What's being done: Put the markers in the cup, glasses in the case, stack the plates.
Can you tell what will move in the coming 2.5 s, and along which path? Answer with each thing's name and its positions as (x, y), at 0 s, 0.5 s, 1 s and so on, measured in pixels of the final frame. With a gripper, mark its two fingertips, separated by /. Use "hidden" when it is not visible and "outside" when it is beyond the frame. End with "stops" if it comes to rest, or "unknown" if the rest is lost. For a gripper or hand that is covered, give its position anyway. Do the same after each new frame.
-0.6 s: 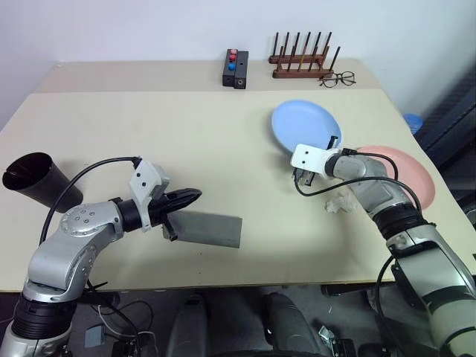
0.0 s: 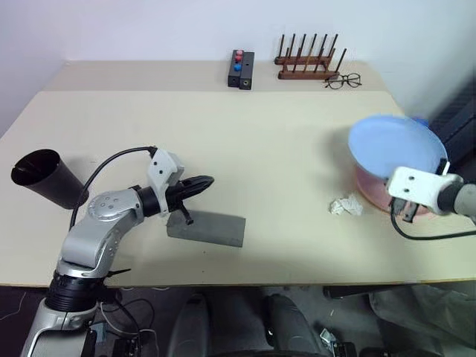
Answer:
blue plate: (397, 150) (397, 174) (397, 179) stops
crumpled white tissue: (345, 205) (345, 205) (345, 205) (382, 171) hidden hidden
left gripper: (213, 178)/(214, 180) (218, 179)/(219, 181) (235, 190)/(236, 192) (229, 185)/(230, 188) (187, 176)/(189, 178) (153, 170)/(155, 173)
right gripper: (387, 177)/(385, 182) (364, 183)/(353, 208) (347, 199)/(344, 206) (382, 167)/(380, 174) (365, 152)/(355, 168) (338, 146)/(324, 167)

